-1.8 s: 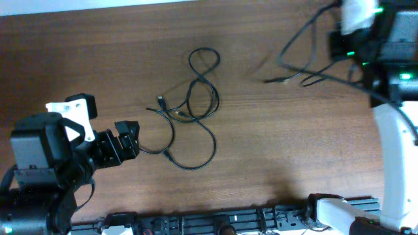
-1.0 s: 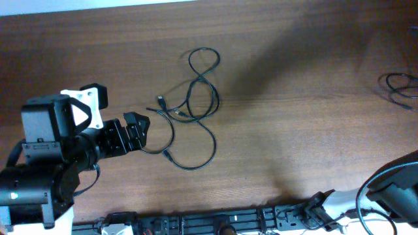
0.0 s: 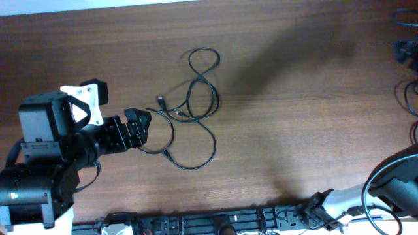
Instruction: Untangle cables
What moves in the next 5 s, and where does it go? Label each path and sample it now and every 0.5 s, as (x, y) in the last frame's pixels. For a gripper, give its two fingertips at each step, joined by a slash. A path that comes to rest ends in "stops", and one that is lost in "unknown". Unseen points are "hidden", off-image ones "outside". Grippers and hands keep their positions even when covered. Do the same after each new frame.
thin black cable with small plugs: (179, 116) (179, 116) (179, 116) (179, 116) (179, 116) (179, 116) (179, 116) (176, 113) (172, 109) (168, 100) (168, 69)
robot's left gripper: (115, 122)/(151, 116) (116, 129)/(151, 127) (112, 153)/(148, 152) (102, 159)/(139, 156) (113, 158)/(147, 151) (118, 150)/(153, 150) (122, 151)/(157, 151) (122, 156)/(157, 156) (122, 153)/(157, 154) (122, 153)/(157, 153) (125, 154)/(160, 155)
robot's right gripper: (393, 43)/(412, 60) (287, 59)/(305, 60) (270, 91)/(297, 76) (276, 130)/(306, 116) (274, 129)/(304, 118) (254, 136)/(276, 122) (203, 116)/(225, 102) (183, 120)/(197, 96) (176, 112)/(185, 92) (176, 91)/(176, 91) (175, 58)/(175, 58)

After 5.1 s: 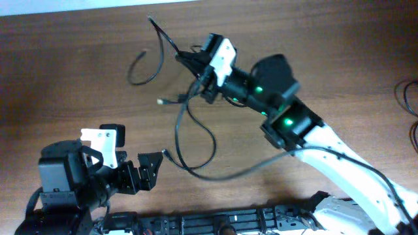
thin black cable with small plugs: (168, 63) (185, 110) (201, 73) (204, 69) (264, 50) (334, 52) (388, 75) (398, 99) (402, 115) (405, 112) (405, 112)
robot's right gripper: (178, 57)/(178, 57) (195, 102)/(195, 102) (210, 61)/(210, 61) (222, 48)/(222, 48) (283, 24)/(283, 24) (357, 17)/(357, 17) outside outside outside outside (326, 13)/(364, 7)

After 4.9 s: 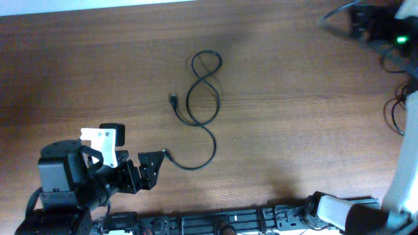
thick black cable with large plugs: (197, 111) (197, 111) (197, 111) (197, 111) (197, 111) (197, 110) (196, 105) (209, 97) (241, 91) (322, 62) (367, 65)
robot's left gripper: (129, 153)/(162, 154) (128, 150)/(162, 151) (128, 149)/(162, 151) (128, 149)/(162, 151) (128, 146)/(162, 148) (128, 145)/(162, 148) (128, 145)/(162, 147) (123, 116)/(157, 116) (128, 112)/(160, 108) (124, 113)/(157, 112) (97, 132)/(137, 129)
robot's right gripper: (347, 8)/(383, 7) (270, 81)/(302, 64) (226, 122)/(250, 104) (208, 106)/(226, 94) (197, 93)/(217, 78) (201, 92)/(210, 85) (197, 54)/(197, 54) (223, 54)/(223, 54) (274, 34)/(274, 34) outside outside

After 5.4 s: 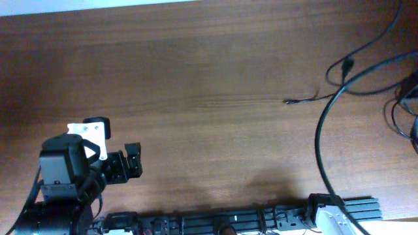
thick black cable with large plugs: (358, 70) (356, 78) (353, 86) (362, 96) (377, 104) (379, 111) stops
robot's right gripper: outside (387, 58)/(387, 58) (401, 45)/(401, 45) outside outside outside (359, 27)/(392, 24) (315, 72)/(337, 76) (324, 100)/(349, 107) (332, 108)/(353, 125) (327, 100)/(343, 118)

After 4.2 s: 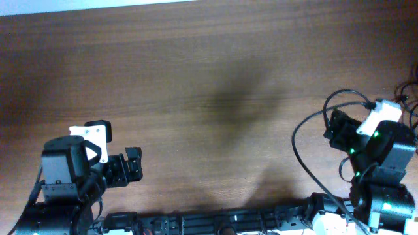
thick black cable with large plugs: (379, 111) (379, 111) (379, 111) (379, 111) (379, 111) (379, 111) (379, 111) (381, 109) (394, 119) (402, 130) (383, 119)
robot's right gripper: (335, 112)/(361, 124) (327, 105)/(347, 122) (321, 100)/(340, 116) (315, 109)/(339, 114) (325, 111)/(345, 113) (320, 115)/(338, 116) (321, 118)/(331, 119) (326, 117)/(326, 117) (392, 85)/(392, 85) outside (399, 38)/outside

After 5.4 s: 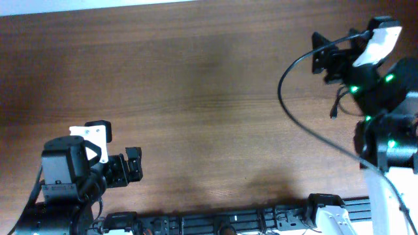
robot's left gripper: (100, 154)/(139, 150) (100, 154)/(139, 150) (100, 154)/(139, 150) (100, 154)/(139, 150) (100, 154)/(139, 150) (100, 154)/(139, 150) (100, 154)/(139, 150) (98, 150)/(137, 146) (71, 120)/(120, 124) (87, 123)/(125, 118) (95, 132)/(131, 127)
robot's right gripper: (314, 36)/(345, 35) (344, 65)/(376, 70) (324, 94)/(351, 97) (313, 102)/(337, 104) (298, 113)/(320, 112) (294, 115)/(320, 112) (290, 116)/(324, 112) stops

